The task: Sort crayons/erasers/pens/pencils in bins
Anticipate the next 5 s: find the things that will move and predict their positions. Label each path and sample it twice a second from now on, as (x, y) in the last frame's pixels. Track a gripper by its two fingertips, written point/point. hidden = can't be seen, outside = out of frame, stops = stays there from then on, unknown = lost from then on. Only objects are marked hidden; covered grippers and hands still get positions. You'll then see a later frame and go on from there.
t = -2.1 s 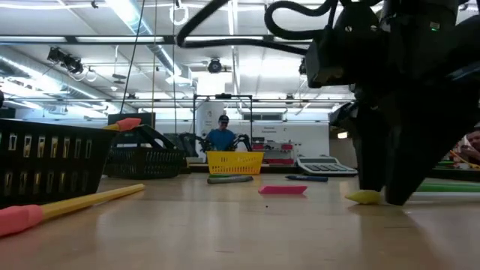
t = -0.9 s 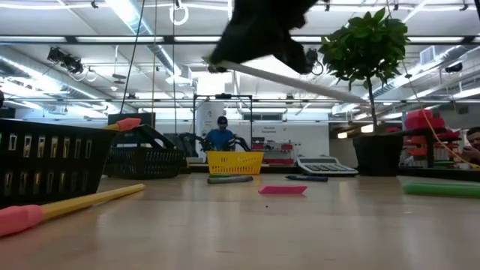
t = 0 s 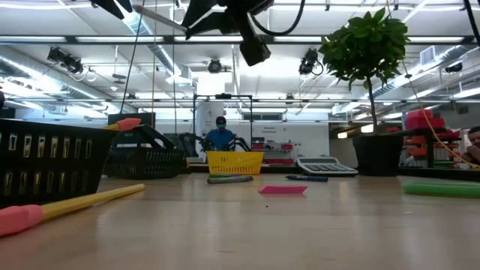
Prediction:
white pencil with yellow eraser cap: (161, 19) (83, 9) (69, 9) (60, 68) (53, 94) (53, 111) (57, 122) hidden hidden hidden hidden
robot's left gripper: (125, 18)/(132, 12) (120, 19)/(129, 12) (126, 10)/(132, 4) (126, 10)/(132, 2) (125, 11)/(131, 4) (119, 15)/(124, 9) (115, 17)/(120, 11) (114, 17)/(119, 11) (98, 20)/(101, 14) (87, 22)/(92, 16) (85, 21)/(93, 12)
robot's right gripper: (186, 31)/(188, 37) (121, 23)/(124, 29) (116, 34)/(118, 40) (138, 82)/(141, 87) (128, 102)/(132, 108) (124, 97)/(129, 105) (109, 93)/(116, 101) (74, 93)/(85, 105) (73, 23)/(93, 46) outside/(173, 13) (198, 9)/(210, 21)

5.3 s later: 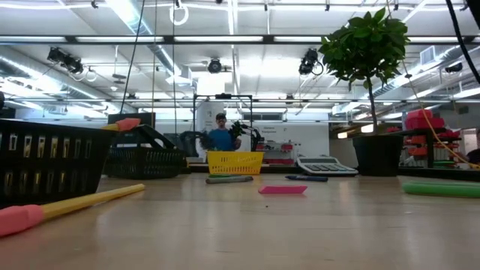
yellow pencil with pink eraser cap: (67, 205) (67, 205) (67, 205) (67, 205) (67, 205) (67, 205) (73, 205) (81, 204) (119, 198) (176, 188) (285, 178)
robot's left gripper: outside outside outside outside outside (119, 66)/(52, 40) (111, 138)/(42, 131) (131, 199)/(74, 198) (144, 209)/(92, 210) (175, 200)/(170, 201) (285, 87)/(283, 88)
robot's right gripper: outside/(219, 3) (291, 2)/(299, 5) outside outside outside outside outside outside outside outside outside

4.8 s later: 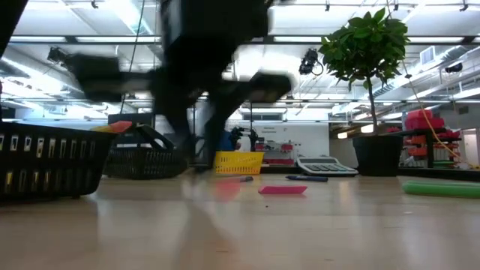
yellow pencil with pink eraser cap: (211, 182) (397, 171) (380, 177) (372, 179) stops
robot's left gripper: (208, 180)/(199, 180) outside (337, 5)/(338, 4) (326, 44)/(330, 39) outside outside outside outside (328, 8)/(329, 3) (352, 115)/(355, 113) (373, 152)/(377, 152)
robot's right gripper: outside outside outside outside outside (324, 44)/(335, 51) (353, 93)/(361, 97) (353, 3)/(361, 15) outside outside outside

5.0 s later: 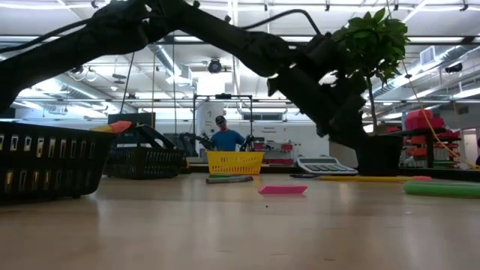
yellow pencil with pink eraser cap: (371, 178) (371, 178) (369, 178) (369, 178) (371, 178) (378, 180) (377, 181) (343, 181) (305, 181) (290, 180) (286, 180)
robot's left gripper: (373, 152)/(377, 152) (370, 179)/(375, 179) (386, 134)/(391, 135) (364, 168)/(371, 171) (368, 193)/(379, 196) (380, 205)/(385, 206) (376, 202)/(382, 200) (343, 185)/(343, 185) (297, 178)/(297, 178) (293, 153)/(293, 153) (290, 168)/(295, 167)

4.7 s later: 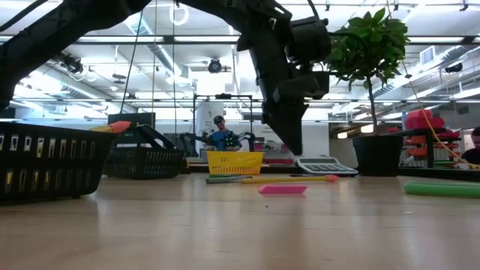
yellow pencil with pink eraser cap: (286, 180) (286, 180) (287, 176) (289, 171) (291, 167) (287, 172) (283, 178) (282, 179) (282, 179) (282, 179) (282, 174)
robot's left gripper: (296, 154)/(297, 154) (287, 173)/(296, 171) (285, 183)/(291, 186) (288, 194)/(288, 195) (287, 160)/(288, 160) (283, 99)/(284, 98) (337, 79)/(342, 76) (328, 145)/(338, 143) (319, 163)/(328, 164) (326, 169)/(335, 169) (328, 178)/(336, 178)

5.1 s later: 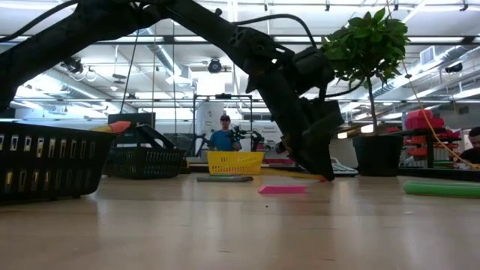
yellow pencil with pink eraser cap: (282, 173) (277, 175) (274, 173) (270, 159) (260, 126) (243, 71) (191, 42) (120, 49) (74, 75) (45, 104) hidden
robot's left gripper: (324, 181)/(331, 181) (316, 182)/(321, 183) (320, 193)/(323, 194) (321, 185)/(324, 185) (310, 142)/(312, 141) (296, 72)/(299, 71) (270, 55)/(273, 53) (195, 62)/(198, 59) (152, 68)/(155, 65) (131, 93)/(134, 90) (113, 132)/(122, 127)

